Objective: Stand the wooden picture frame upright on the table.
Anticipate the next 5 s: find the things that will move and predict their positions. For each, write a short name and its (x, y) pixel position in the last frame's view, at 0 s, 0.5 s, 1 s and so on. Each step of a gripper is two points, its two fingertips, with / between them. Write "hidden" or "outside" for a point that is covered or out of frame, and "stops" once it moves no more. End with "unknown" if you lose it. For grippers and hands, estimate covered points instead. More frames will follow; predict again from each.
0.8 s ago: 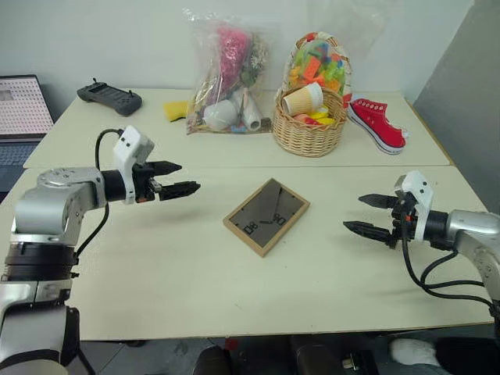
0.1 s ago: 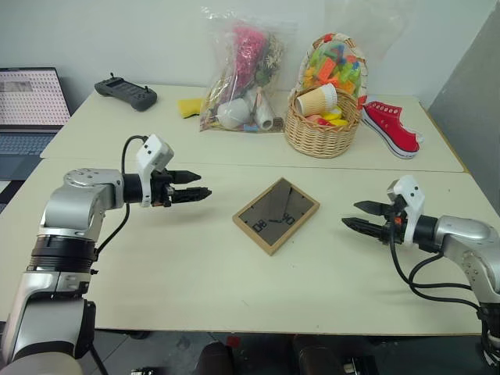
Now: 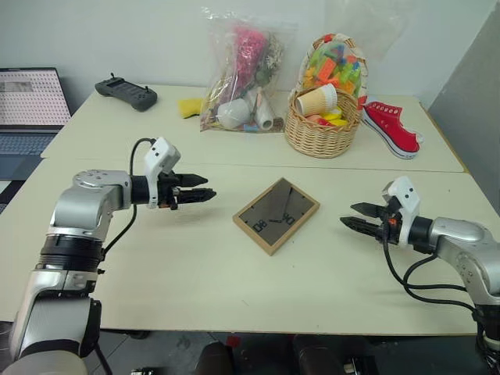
wooden picture frame: (277, 216) (277, 216) (271, 224) (267, 229) (262, 228) (257, 227) (253, 222) (257, 201) (261, 179) (266, 179) (263, 184)
left gripper: (209, 180)/(216, 193) (241, 199)/(242, 201) (239, 224)/(240, 226) (231, 247)/(233, 248) (241, 248)/(243, 244) (252, 248)/(254, 240) (256, 245)/(257, 237) (257, 227)/(260, 220) (259, 209)/(262, 203) stops
right gripper: (350, 206)/(340, 219) (326, 220)/(324, 221) (307, 223)/(305, 225) (297, 230)/(295, 232) (291, 232)/(290, 234) (286, 235)/(284, 236) (288, 225)/(285, 228) (284, 188)/(279, 195) (281, 151)/(273, 162) (268, 161)/(252, 180) (334, 162)/(322, 191)

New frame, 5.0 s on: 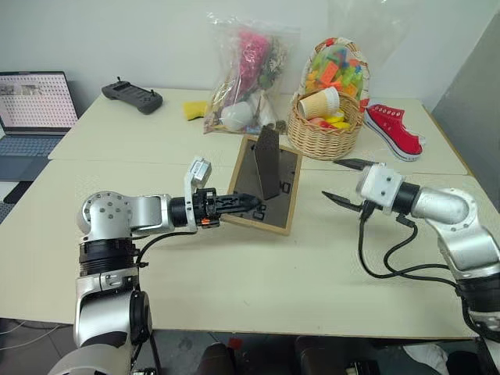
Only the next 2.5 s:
wooden picture frame: (263, 184) (274, 194) (277, 196) (284, 184) (261, 176) (255, 182)
left gripper: (259, 206)/(262, 202) (269, 214)/(273, 209) (271, 211)/(275, 205) (227, 195)/(234, 183) (194, 199)/(216, 202) (190, 201)/(216, 209)
right gripper: (334, 162)/(322, 191) (295, 159)/(291, 185) (295, 168)/(294, 185) (305, 163)/(303, 181) (271, 189)/(266, 200) (264, 207)/(258, 220)

